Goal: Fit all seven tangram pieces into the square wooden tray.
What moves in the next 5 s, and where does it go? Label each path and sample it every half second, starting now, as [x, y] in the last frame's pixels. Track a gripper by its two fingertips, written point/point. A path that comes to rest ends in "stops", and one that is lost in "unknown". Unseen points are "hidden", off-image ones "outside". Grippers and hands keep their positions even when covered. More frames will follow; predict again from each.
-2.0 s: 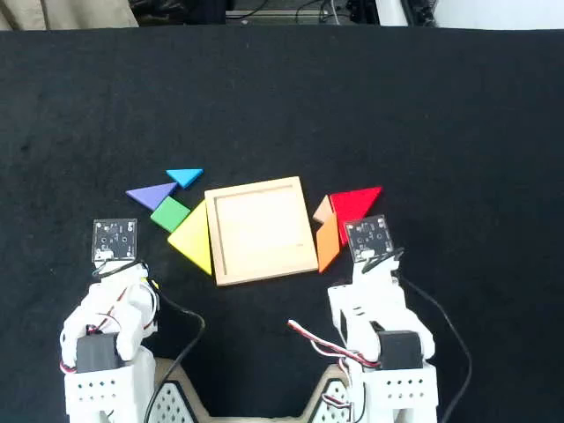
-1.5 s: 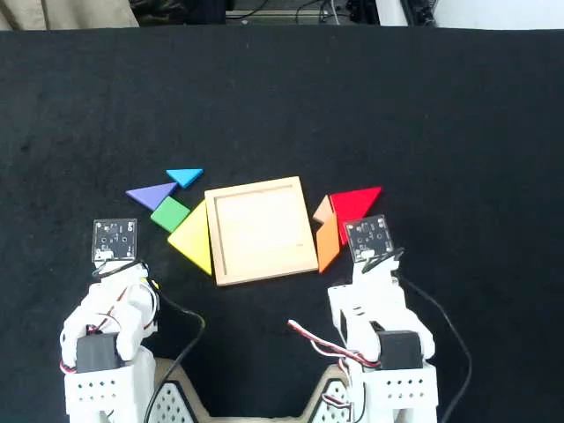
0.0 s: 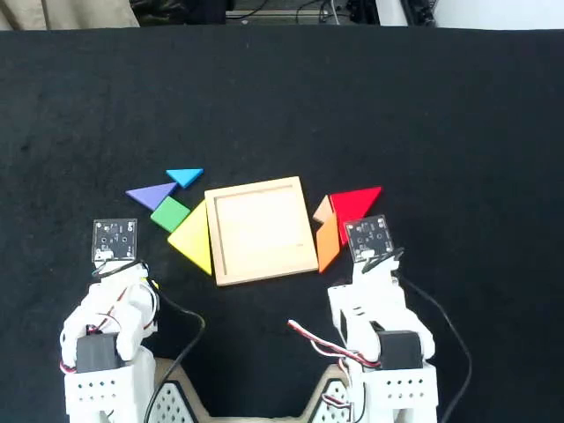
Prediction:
left gripper: [144, 275]/[135, 275] [144, 275]/[135, 275] [144, 275]/[135, 275] [144, 275]/[135, 275] [144, 275]/[135, 275] [144, 275]/[135, 275] [144, 275]/[135, 275] [144, 275]/[135, 275] [144, 268]/[135, 268] [144, 250]/[134, 250] [144, 231]/[135, 231]

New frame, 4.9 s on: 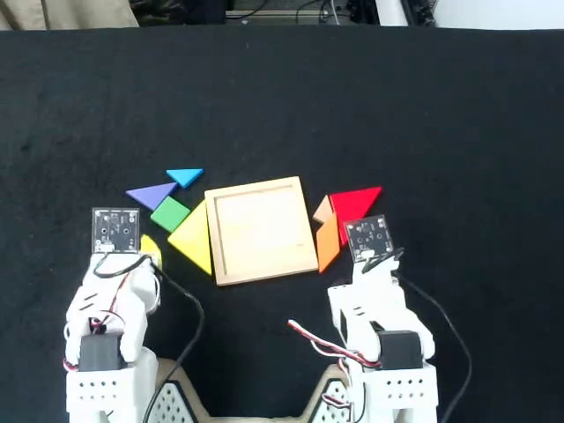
left gripper: [144, 235]/[134, 235] [147, 212]/[137, 212] [148, 198]/[137, 197] [148, 197]/[137, 197] [150, 198]/[139, 198] [158, 201]/[148, 200] [158, 204]/[147, 203] [152, 205]/[141, 204] [142, 203]/[131, 203] [147, 208]/[136, 208] [151, 214]/[141, 213]
right gripper: [347, 281]/[357, 279] [347, 281]/[357, 279] [347, 281]/[357, 279] [347, 281]/[357, 279] [347, 281]/[357, 279] [343, 281]/[352, 279] [319, 281]/[329, 277] [341, 217]/[355, 217] [347, 205]/[357, 204] [348, 201]/[358, 200] [349, 197]/[359, 195]

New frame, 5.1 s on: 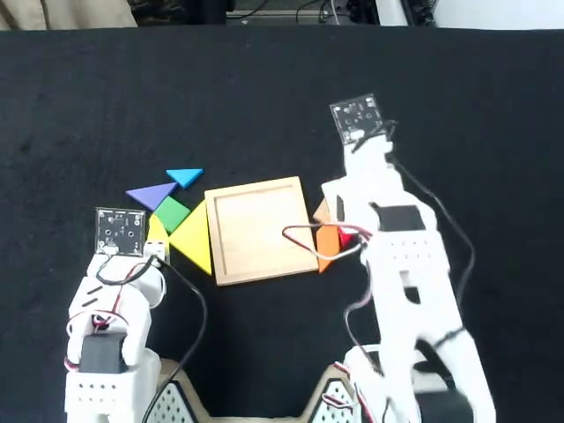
large yellow triangle: [194, 237] [194, 237] [194, 237] [194, 237] [194, 236] [196, 233] [197, 232] [201, 227] [208, 225] [226, 234] [226, 236]
square wooden tray: [261, 231] [261, 231] [261, 231] [261, 231] [261, 231] [261, 231] [264, 231] [266, 230] [272, 231] [292, 234] [297, 235]
large red triangle: [352, 208] [352, 208] [352, 208] [352, 208] [352, 208] [352, 208] [352, 209] [354, 209] [358, 208] [372, 205] [375, 204]
orange parallelogram: [328, 242] [328, 242] [328, 242] [328, 242] [328, 242] [328, 242] [328, 243] [330, 244] [334, 245] [354, 248] [359, 249]
left gripper: [152, 215]/[142, 214] [165, 201]/[154, 200] [175, 195]/[164, 193] [179, 217]/[163, 216] [186, 229]/[165, 229] [199, 227]/[167, 231] [201, 226]/[172, 230] [197, 219]/[178, 222] [204, 215]/[192, 216] [234, 226]/[223, 223] [253, 234]/[243, 229]
right gripper: [349, 197]/[360, 194] [357, 203]/[367, 201] [363, 210]/[373, 208] [361, 214]/[372, 212] [356, 216]/[367, 213] stops

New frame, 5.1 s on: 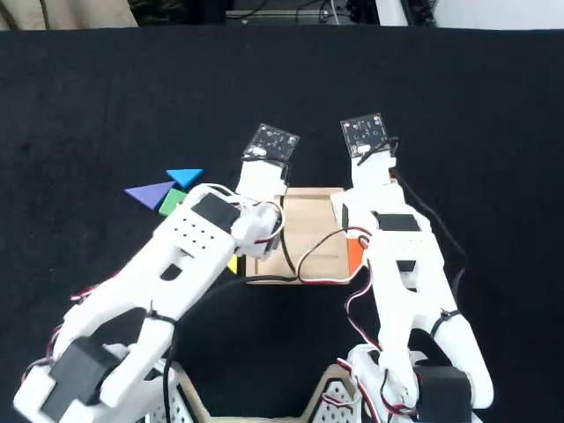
large yellow triangle: [225, 236] [225, 236] [225, 234] [227, 231] [227, 231] [235, 233] [254, 239] [303, 253] [311, 254] [307, 250] [305, 250]
left gripper: [256, 235]/[246, 230] [205, 213]/[183, 213] [223, 220]/[188, 225] [232, 220]/[198, 226] [240, 221]/[211, 226] [247, 225]/[221, 226] [266, 234]/[242, 226] [311, 254]/[291, 239] [320, 255]/[300, 238] [317, 250]/[297, 233] [277, 219]/[257, 205]
right gripper: [356, 219]/[367, 216] [356, 221]/[367, 219] [353, 223]/[363, 220] [348, 226]/[359, 223] [348, 226]/[359, 223] [356, 225]/[367, 223] [377, 223]/[388, 223] [421, 227]/[431, 231] [431, 228]/[441, 233] [431, 228]/[441, 233] [403, 225]/[413, 226]

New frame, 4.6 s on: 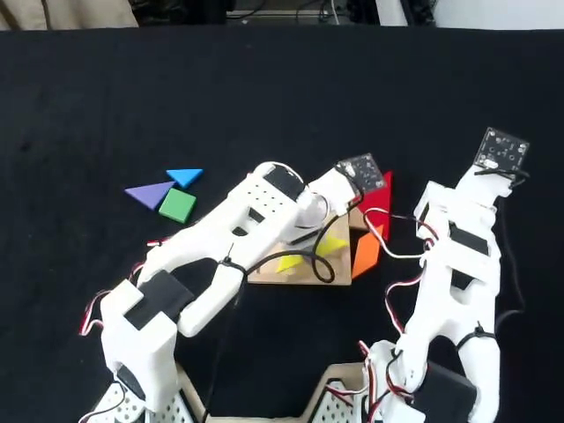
large yellow triangle: [306, 249] [305, 250] [304, 251] [302, 252] [293, 257] [293, 257] [293, 257] [304, 236] [305, 235] [306, 243] [306, 265]
left gripper: [316, 249]/[296, 232] [267, 212]/[247, 199] [223, 193]/[203, 185] [194, 228]/[175, 226] stops
right gripper: [431, 228]/[441, 233] [396, 224]/[406, 225] [363, 224]/[374, 222] [337, 237]/[347, 233] [316, 249]/[325, 244] [328, 236]/[337, 232] [295, 255]/[304, 249] [312, 236]/[322, 232] [322, 220]/[331, 216] [313, 218]/[323, 214] [299, 243]/[308, 238]

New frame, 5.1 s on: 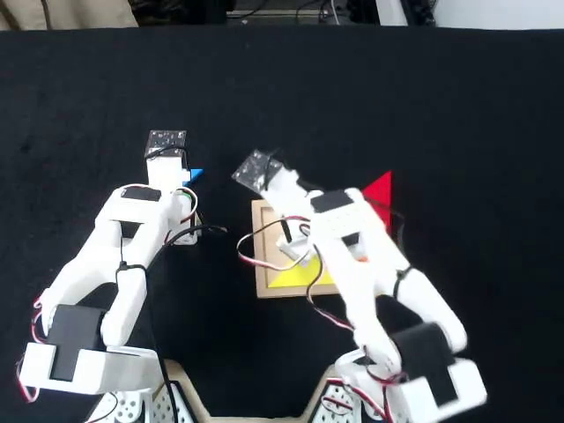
large yellow triangle: [306, 271] [301, 271] [295, 272] [290, 267] [283, 259] [273, 246] stops
square wooden tray: [304, 247] [298, 247] [292, 247] [286, 241] [279, 234] [274, 223] stops
large red triangle: [377, 203] [377, 203] [377, 203] [377, 203] [377, 203] [377, 203] [377, 203] [377, 203] [377, 203] [376, 203] [368, 211]
small tan triangle: hidden hidden [361, 221] [361, 221] [361, 221] hidden hidden hidden [361, 221] [361, 222] [345, 247]
left gripper: [192, 226]/[175, 224] [163, 234]/[146, 235] [134, 242]/[118, 246] [129, 244]/[112, 249] [130, 244]/[113, 248] [132, 243]/[116, 248] [133, 243]/[116, 248] [133, 243]/[116, 248] [135, 243]/[118, 247] stops
right gripper: [295, 249]/[304, 243] [272, 237]/[280, 231] [248, 225]/[257, 218] [241, 219]/[250, 212] [241, 210]/[250, 204] [256, 187]/[266, 182] [309, 168]/[319, 163] [356, 180]/[366, 179] [372, 193]/[385, 194] [354, 195]/[371, 196] [361, 193]/[374, 194]

